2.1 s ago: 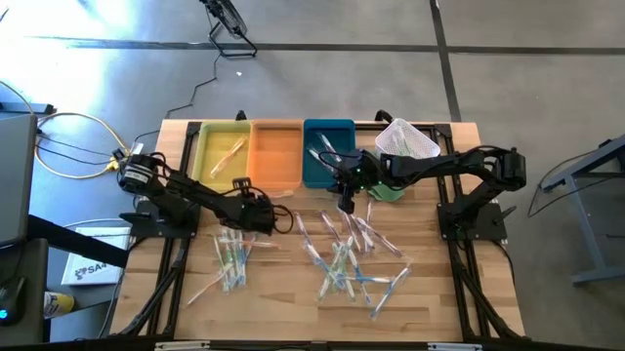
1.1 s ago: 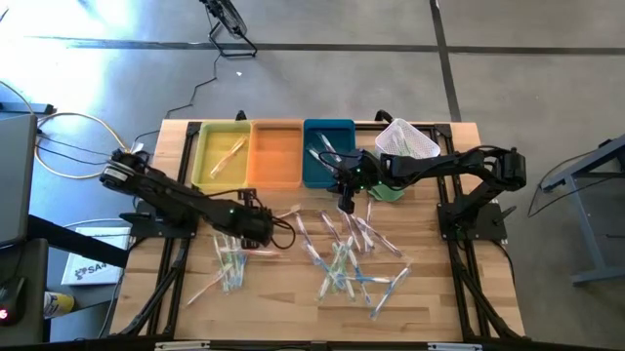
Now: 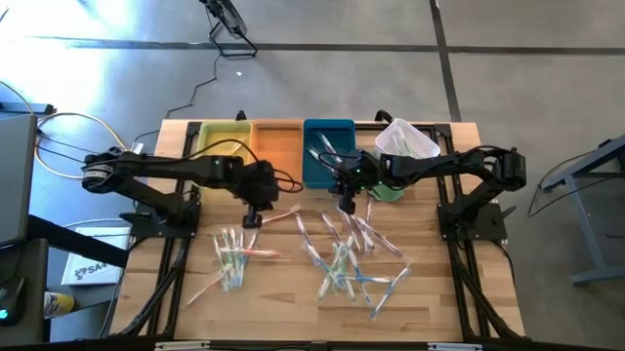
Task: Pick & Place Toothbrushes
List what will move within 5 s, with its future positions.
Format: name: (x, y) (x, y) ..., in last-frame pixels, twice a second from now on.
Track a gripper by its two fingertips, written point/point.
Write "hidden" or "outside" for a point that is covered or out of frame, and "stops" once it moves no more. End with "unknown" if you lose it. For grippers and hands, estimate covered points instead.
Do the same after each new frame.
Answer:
wrapped orange toothbrush: (272, 218) (272, 218) (272, 218) (272, 218) (272, 218) (272, 218) (272, 218) (273, 217) (273, 212) (260, 185) (240, 152)
robot's left gripper: (272, 209)/(272, 209) (273, 200)/(272, 210) (273, 197)/(272, 208) (272, 208)/(271, 217) (275, 213)/(274, 222) (277, 211)/(277, 220) (275, 213)/(275, 222) (275, 215)/(275, 217) (278, 213)/(278, 214) (262, 184)/(262, 184) (242, 146)/(242, 146)

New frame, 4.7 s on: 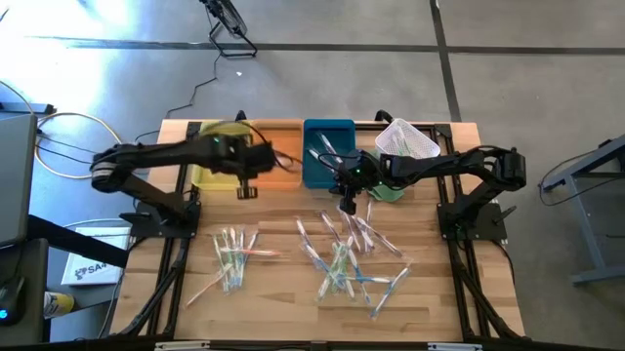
wrapped orange toothbrush: (250, 168) (230, 138) (225, 148) (225, 153) stops
robot's left gripper: (253, 165)/(253, 166) (234, 133)/(234, 133) (227, 148)/(228, 148) (224, 148)/(225, 148) (223, 147)/(226, 149) (224, 141)/(231, 145) (243, 141)/(248, 148) (263, 152)/(264, 161) (273, 173)/(272, 182) (272, 196)/(270, 206) (260, 191)/(258, 201)

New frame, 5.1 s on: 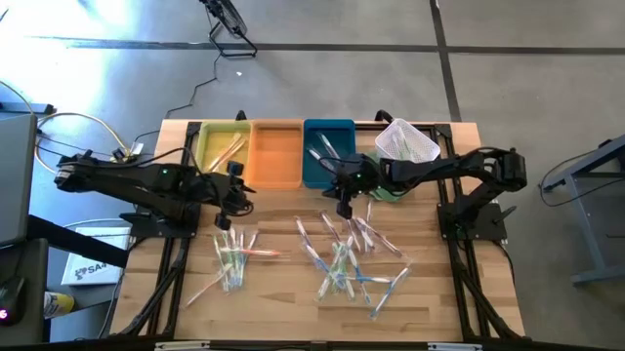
robot's left gripper: (255, 192)/(253, 202) (243, 203)/(242, 213) (261, 191)/(258, 201) (267, 183)/(264, 193) (273, 184)/(271, 194) (275, 172)/(275, 182) stops
robot's right gripper: (323, 194)/(323, 194) (322, 194)/(322, 194) (322, 196)/(322, 196) (325, 209)/(325, 209) (353, 217)/(353, 217) (359, 250)/(359, 250) (365, 259)/(365, 256) (375, 268)/(377, 258) (373, 285)/(375, 276) (373, 284)/(375, 277) (374, 284)/(374, 283)

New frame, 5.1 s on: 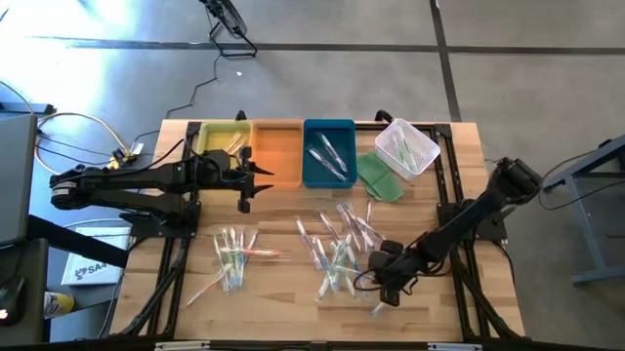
wrapped blue toothbrush: (360, 273) (352, 240) (336, 194) (326, 185) (322, 183) (321, 183) (321, 183) (321, 185) (313, 175) (295, 153) (283, 145)
robot's left gripper: (274, 174)/(274, 184) (278, 167)/(278, 177) (280, 163)/(281, 175) (289, 160)/(290, 171) (304, 162)/(304, 174) (315, 168)/(314, 179) (315, 168)/(314, 179) (314, 173)/(314, 174) (312, 172)/(312, 172) (296, 138)/(296, 139) (275, 139)/(275, 139)
robot's right gripper: (373, 283)/(373, 282) (355, 243)/(355, 241) (333, 193)/(334, 192) (318, 179)/(319, 178) (315, 179)/(316, 178) (315, 180)/(316, 179) (315, 181)/(316, 179) (315, 182)/(316, 180) (315, 192)/(318, 180) (326, 192)/(331, 178) (327, 193)/(332, 181)

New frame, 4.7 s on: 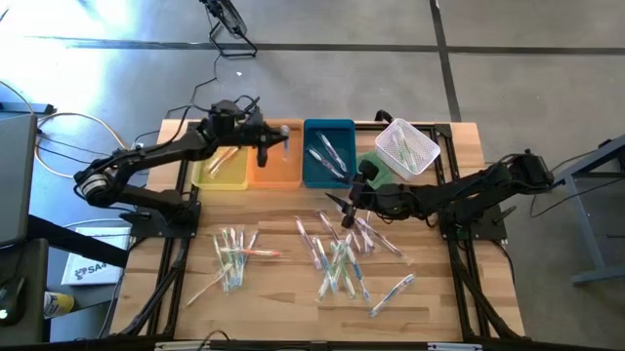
wrapped blue toothbrush: (285, 142) (282, 147) (279, 151) (276, 155) stops
robot's left gripper: (287, 136)/(287, 136) (272, 143)/(272, 143) (267, 139)/(268, 140) (264, 135)/(267, 140) (268, 124)/(271, 129) (279, 136)/(280, 141) (274, 148)/(274, 148) (273, 153)/(273, 153) stops
robot's right gripper: (327, 193)/(332, 180) (327, 193)/(332, 181) (327, 193)/(332, 181) (327, 193)/(332, 181) (327, 193)/(332, 181) (327, 194)/(332, 182) (337, 195)/(342, 184) (374, 232)/(378, 221) (390, 247)/(395, 237) (392, 251)/(399, 243) (392, 252)/(399, 245)

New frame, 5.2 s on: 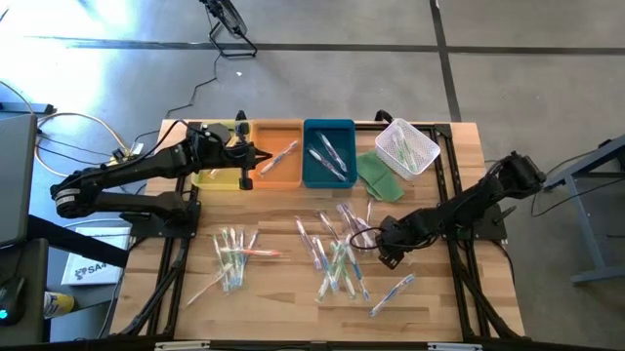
wrapped purple toothbrush: (380, 237) (380, 236) (378, 230) (368, 205) (348, 170) (330, 152) (322, 145) (321, 140) (326, 146) (329, 151) (331, 158)
robot's right gripper: (392, 252)/(399, 244) (396, 249)/(397, 248) (396, 246)/(396, 245) (376, 224)/(376, 224) (346, 186)/(346, 186) (334, 168)/(334, 167) (326, 157)/(326, 156) (328, 158)/(329, 158) (337, 166)/(337, 165) (337, 167)/(339, 165) (332, 163)/(337, 159)

